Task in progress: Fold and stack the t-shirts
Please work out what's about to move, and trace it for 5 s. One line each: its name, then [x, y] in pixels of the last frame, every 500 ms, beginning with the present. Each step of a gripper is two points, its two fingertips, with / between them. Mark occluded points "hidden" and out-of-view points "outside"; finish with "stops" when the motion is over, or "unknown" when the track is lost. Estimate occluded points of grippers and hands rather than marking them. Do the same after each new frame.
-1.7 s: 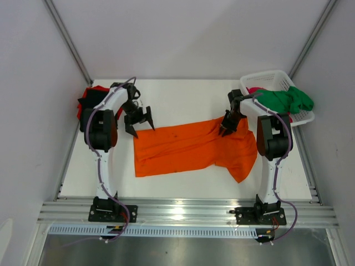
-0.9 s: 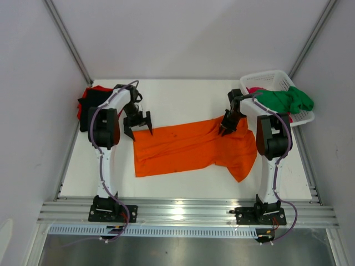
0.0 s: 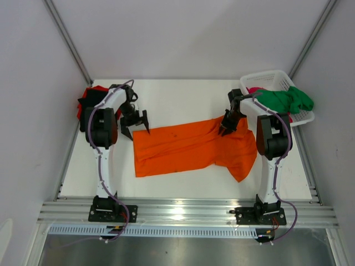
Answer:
robot's left gripper: [133, 140]/[149, 134] [138, 137]/[153, 129] [139, 138]/[154, 130] [140, 137]/[155, 129] [139, 138]/[154, 131] [138, 137]/[153, 131] [137, 138]/[152, 131] [133, 138]/[148, 131] [133, 136]/[148, 129] [143, 109]/[155, 99] [144, 113]/[155, 103]
robot's right gripper: [220, 134]/[222, 136] [220, 133]/[222, 134] [214, 126]/[217, 128] [233, 118]/[237, 120] [233, 119]/[236, 121] [234, 116]/[237, 118] [234, 118]/[237, 120] [235, 117]/[238, 119] [235, 116]/[238, 117] [206, 113]/[208, 114] [168, 125]/[171, 125]

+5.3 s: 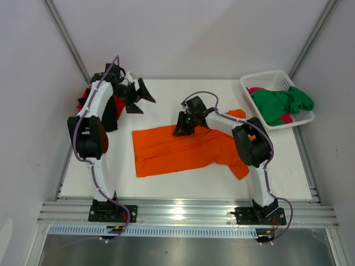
orange t-shirt: [199, 145] [194, 144] [186, 142] [182, 140] stops
robot's left gripper: [144, 112]/[155, 102] [144, 97]/[154, 86] [145, 100]/[154, 90] [146, 106]/[155, 96] [147, 118]/[156, 107] [142, 127]/[155, 117] [136, 130]/[151, 122] [135, 132]/[150, 124] [135, 133]/[150, 125] [134, 135]/[150, 126] [134, 136]/[149, 127]
robot's right gripper: [174, 135]/[176, 136] [168, 138]/[171, 138] [159, 135]/[162, 135] [160, 133]/[163, 133] [171, 110]/[175, 110] [206, 145]/[209, 146] [232, 151]/[236, 153] [233, 167]/[237, 168] [229, 171]/[233, 173] [223, 168]/[226, 170] [225, 171]/[229, 173]

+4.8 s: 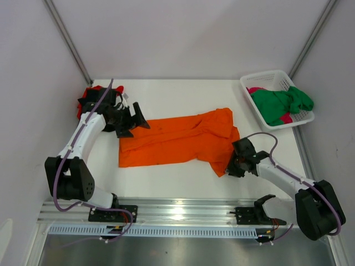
robot's left gripper: [134, 136]/[149, 127] [133, 135]/[148, 127] [133, 135]/[148, 127] [133, 135]/[148, 127] [128, 153]/[145, 145] [118, 171]/[136, 162] [108, 175]/[126, 165] [122, 174]/[138, 162] [123, 177]/[136, 162] [122, 178]/[131, 161] [118, 180]/[127, 163]
robot's right gripper: [225, 171]/[228, 173] [225, 173]/[229, 174] [220, 170]/[223, 172] [220, 171]/[220, 171] [226, 169]/[226, 169] [226, 170]/[226, 170] [227, 169]/[227, 169] [229, 167]/[229, 167] [231, 167]/[231, 167] stops

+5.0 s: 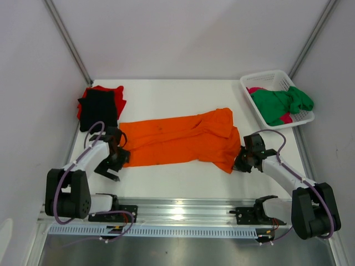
orange t-shirt: [182, 140] [182, 140] [182, 140] [182, 140] [182, 141] [181, 142] [181, 141] [180, 138] [180, 134] stops
robot's left gripper: [118, 180]/[127, 163] [121, 171]/[129, 155] [122, 166]/[130, 151] [123, 174]/[130, 158] [120, 174]/[127, 160] [122, 165]/[123, 164] [122, 162]/[122, 162] [121, 151]/[121, 151] [124, 138]/[124, 138] [125, 138]/[125, 138] [124, 134]/[124, 134]
robot's right gripper: [232, 168]/[232, 168] [233, 168]/[233, 168] [233, 164]/[233, 164] [233, 165]/[233, 165] [234, 165]/[234, 165] [235, 165]/[235, 165] [235, 162]/[235, 162] [232, 143]/[232, 143] [230, 131]/[230, 131] [229, 127]/[229, 127] [233, 123]/[233, 123]

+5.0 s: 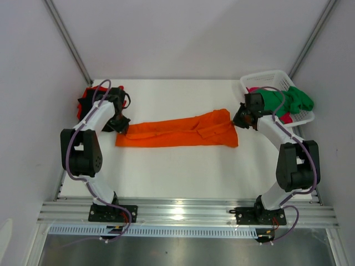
robot's left gripper: [124, 134]/[124, 134] [126, 138]/[126, 138] [128, 139]/[128, 139] [128, 139]/[128, 139] [124, 144]/[136, 132] [125, 143]/[138, 130] [127, 143]/[140, 130] [126, 142]/[140, 130] [126, 143]/[140, 131] [126, 144]/[140, 132] [127, 147]/[141, 135]
robot's right gripper: [233, 123]/[233, 123] [230, 119]/[230, 119] [228, 115]/[228, 115] [228, 112]/[228, 112] [229, 116]/[232, 118] [229, 120]/[232, 121] [205, 128]/[208, 129] [198, 137]/[200, 138] [196, 130]/[198, 131] [204, 128]/[207, 128] [207, 122]/[210, 122]

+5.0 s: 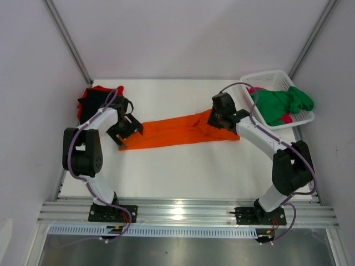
robot's left gripper: [127, 147]/[141, 135] [128, 146]/[141, 135] [128, 146]/[141, 135] [127, 147]/[141, 135] [127, 147]/[141, 135] [129, 147]/[142, 135] [131, 147]/[144, 135] [132, 147]/[145, 135] [132, 154]/[146, 142] stops
robot's right gripper: [208, 122]/[210, 123] [207, 136]/[209, 137] [205, 135]/[207, 136] [203, 135]/[205, 135] [204, 135]/[204, 135] [204, 135]/[204, 135] [205, 132]/[205, 132] [202, 126]/[202, 126] [201, 126]/[201, 126] [201, 117]/[201, 117] [199, 118]/[204, 119]

